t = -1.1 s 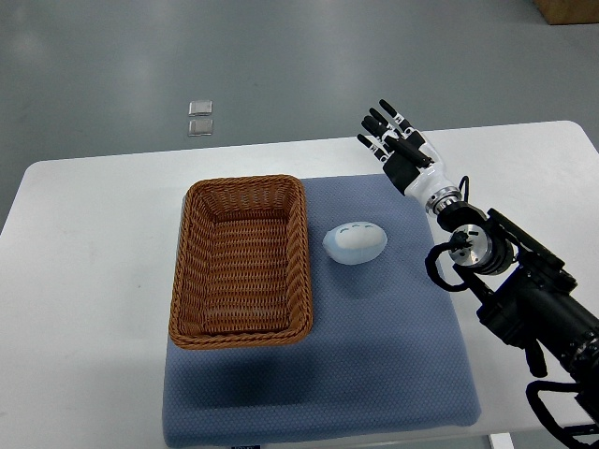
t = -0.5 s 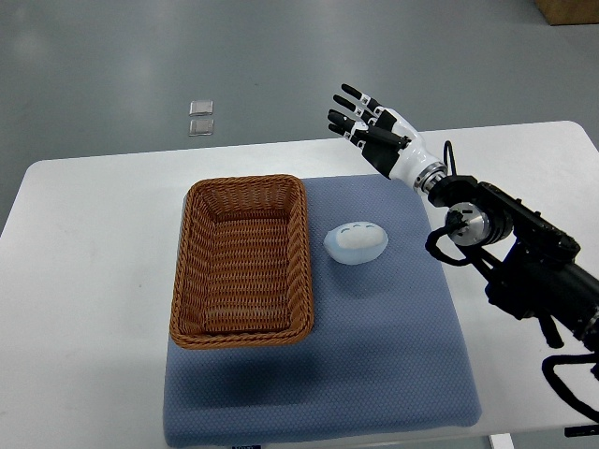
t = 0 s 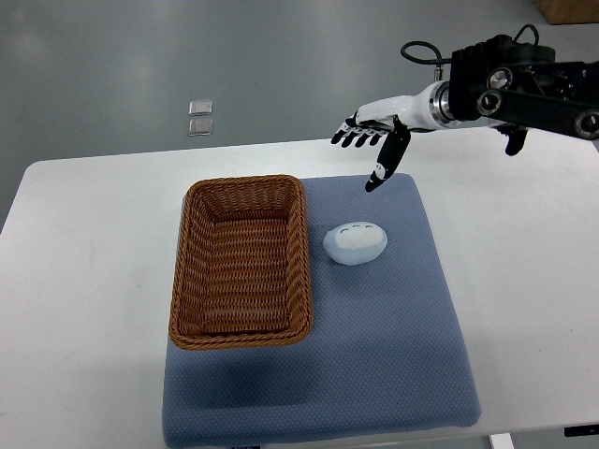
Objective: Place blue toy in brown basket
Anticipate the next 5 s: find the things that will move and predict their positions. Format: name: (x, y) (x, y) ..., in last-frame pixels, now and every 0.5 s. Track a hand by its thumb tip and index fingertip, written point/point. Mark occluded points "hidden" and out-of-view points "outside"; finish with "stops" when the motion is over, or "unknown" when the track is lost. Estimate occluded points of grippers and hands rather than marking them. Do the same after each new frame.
light blue plush toy: (356, 243) (356, 243) (356, 243) (358, 249) (370, 196) (308, 168) (242, 193) (241, 233) (239, 263) (241, 271) (234, 272)
five-fingered robot hand: (369, 189)/(333, 141) (351, 233)/(303, 196) (360, 255)/(318, 218) (364, 266)/(333, 235) (370, 205)/(346, 176) (307, 175)/(280, 143) (241, 200)/(216, 166) (239, 240)/(220, 208) (238, 271)/(219, 239) (233, 274)/(210, 234) (208, 255)/(172, 197)

